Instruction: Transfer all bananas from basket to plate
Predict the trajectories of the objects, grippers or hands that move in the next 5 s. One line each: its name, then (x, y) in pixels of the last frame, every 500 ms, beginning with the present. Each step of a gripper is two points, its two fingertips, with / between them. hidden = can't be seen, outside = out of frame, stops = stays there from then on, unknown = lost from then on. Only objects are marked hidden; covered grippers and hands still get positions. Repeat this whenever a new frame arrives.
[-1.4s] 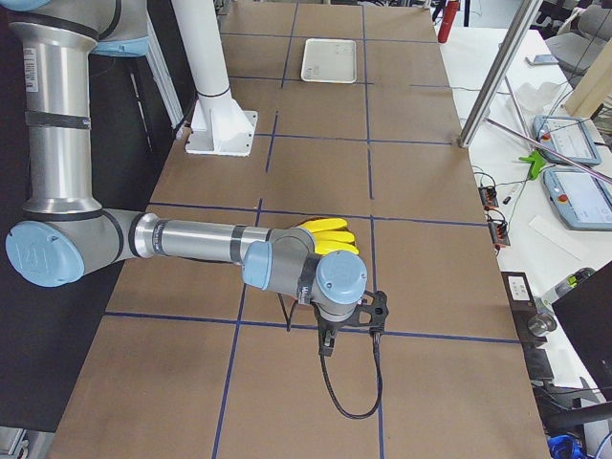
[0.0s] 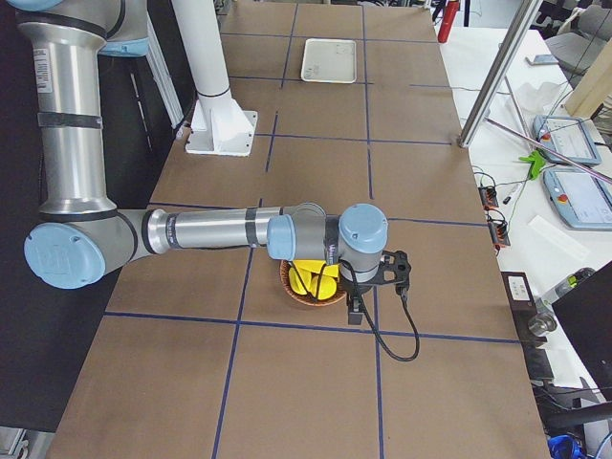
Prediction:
yellow banana: hidden hidden hidden (319, 226) (319, 226) (319, 226) (319, 226) (317, 226) (318, 226) (322, 215) (330, 186)
robot's right gripper: (352, 282)/(352, 317) (350, 239)/(350, 269) (336, 220)/(336, 247) (317, 205)/(318, 232) (308, 210)/(310, 230) (304, 216)/(306, 235) (303, 219)/(305, 237) (304, 224)/(306, 237) (304, 226)/(305, 236) (303, 217)/(304, 227) (319, 188)/(321, 198)

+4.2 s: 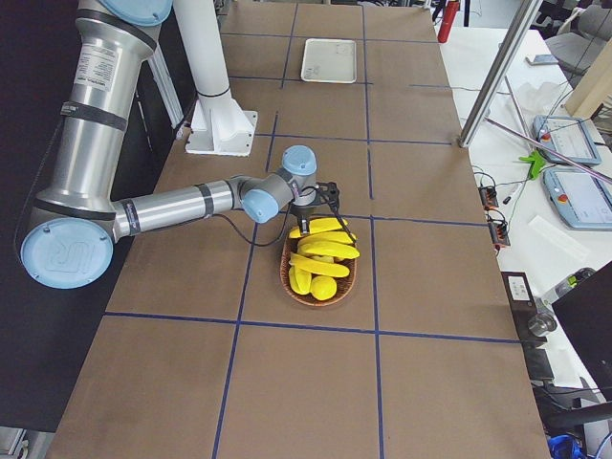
yellow banana: (319, 227) (324, 206) (336, 168) (350, 127) (346, 112) (341, 100) (337, 92) (337, 92) (336, 91) (336, 91) (337, 85)
robot's left gripper: outside outside (365, 3)/(364, 10) (371, 34)/(374, 36) (369, 48)/(377, 43) (359, 68)/(368, 60) (348, 83)/(356, 74) (338, 94)/(345, 86) (338, 96)/(342, 91) (339, 95)/(341, 93) (345, 97)/(347, 96)
robot's right gripper: (303, 225)/(304, 234) (306, 208)/(307, 217) (329, 166)/(330, 175) (334, 124)/(333, 133) (328, 102)/(327, 111) (321, 95)/(321, 103) (318, 91)/(318, 100) (317, 89)/(317, 98) (317, 89)/(316, 98) (316, 84)/(315, 102) (314, 74)/(314, 98)

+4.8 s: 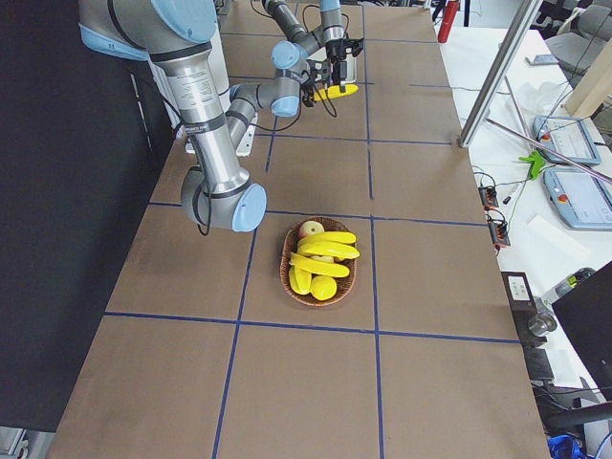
yellow banana: (337, 92) (337, 75) (337, 59) (337, 49) (334, 48) stops
robot's left gripper: (341, 96)/(344, 94) (350, 90)/(352, 90) (345, 65)/(346, 67) (344, 50)/(345, 53) (341, 49)/(342, 52) (336, 46)/(338, 49) (338, 45)/(341, 51) (349, 42)/(354, 45) (356, 41)/(363, 43) stops
robot's right gripper: (315, 78)/(314, 101) (313, 75)/(313, 99) (324, 91)/(322, 115) (338, 114)/(333, 138) (342, 119)/(337, 144) (345, 124)/(339, 149) (345, 136)/(340, 161) (334, 171)/(333, 197) (313, 223)/(313, 251) (314, 236)/(308, 266) (307, 244)/(301, 272)

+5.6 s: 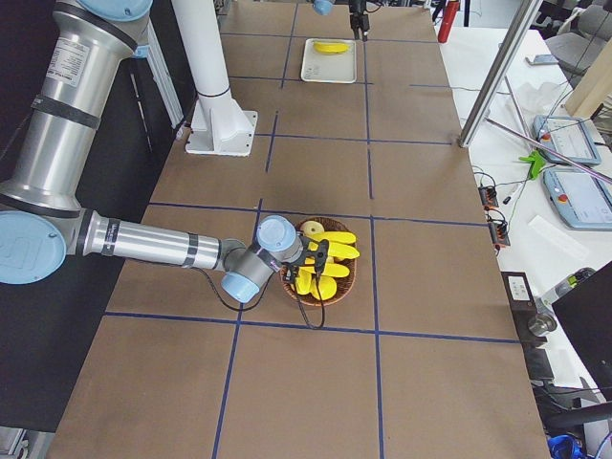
yellow banana: (318, 267) (323, 263) (328, 259) (341, 237) (366, 195) (365, 147) (357, 102) (350, 94) stops
robot's left gripper: (358, 41)/(365, 42) (357, 41)/(365, 42) (357, 41)/(365, 42) (358, 41)/(365, 42) (359, 44)/(367, 45) (363, 51)/(372, 51) (362, 58)/(372, 56) (355, 72)/(365, 68) (348, 88)/(358, 83) (352, 98)/(359, 95) (355, 99)/(358, 97)
robot's right gripper: (303, 249)/(297, 275) (303, 254)/(300, 266) (305, 252)/(302, 264) (311, 231)/(309, 243) (339, 188)/(339, 200) (354, 139)/(354, 149) (338, 99)/(338, 109) (330, 92)/(330, 101) (328, 89)/(329, 99) (328, 88)/(328, 97) (326, 84)/(327, 98)

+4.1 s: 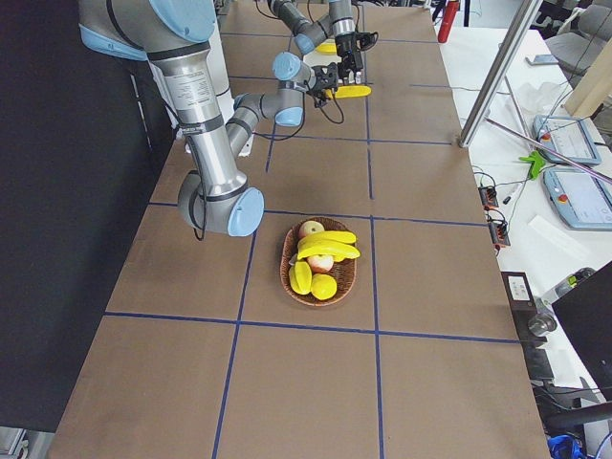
yellow banana: (348, 92) (348, 91) (348, 90) (348, 81) (349, 64) (340, 52) (335, 51) stops
robot's left gripper: (348, 90)/(358, 85) (352, 98)/(359, 95) (355, 99)/(358, 97) (358, 97)/(361, 97) (359, 73)/(362, 74) (344, 56)/(346, 58) (341, 51)/(343, 54) (343, 47)/(347, 53) (350, 47)/(355, 52) (354, 56)/(359, 60) (353, 61)/(359, 64)
robot's right gripper: (328, 89)/(328, 99) (328, 87)/(328, 97) (326, 83)/(326, 98) (318, 69)/(318, 93) (321, 69)/(320, 94) (327, 77)/(325, 103) (328, 87)/(325, 112) (329, 108)/(327, 132) (322, 158)/(322, 183) (311, 203)/(315, 228) (309, 230)/(313, 252)

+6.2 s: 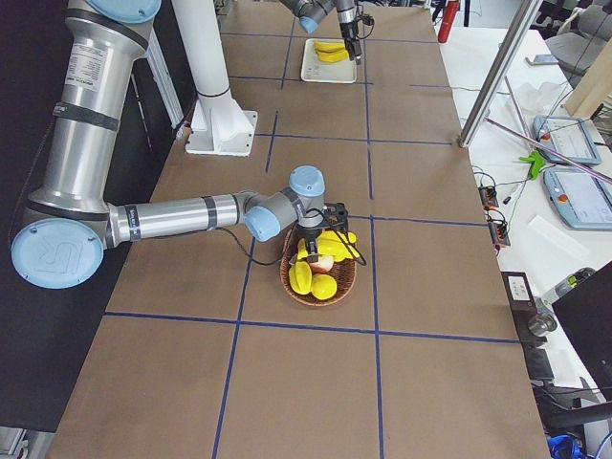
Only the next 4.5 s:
yellow banana: (328, 249) (328, 249) (328, 249) (328, 249) (332, 247) (345, 215) (359, 161) (357, 124) (341, 111) (325, 99)
robot's left gripper: (353, 62)/(359, 65) (353, 62)/(359, 66) (353, 63)/(359, 66) (353, 63)/(359, 66) (353, 63)/(359, 66) (353, 62)/(359, 66) (354, 66)/(360, 69) (355, 71)/(364, 71) (348, 80)/(356, 76) (335, 93)/(343, 88)
robot's right gripper: (310, 241)/(312, 260) (309, 243)/(312, 263) (310, 245)/(313, 264) (313, 247)/(315, 263) (317, 248)/(318, 257) (326, 219)/(327, 229) (350, 156)/(350, 166) (335, 112)/(334, 120) (315, 103)/(315, 111) (309, 99)/(309, 107)

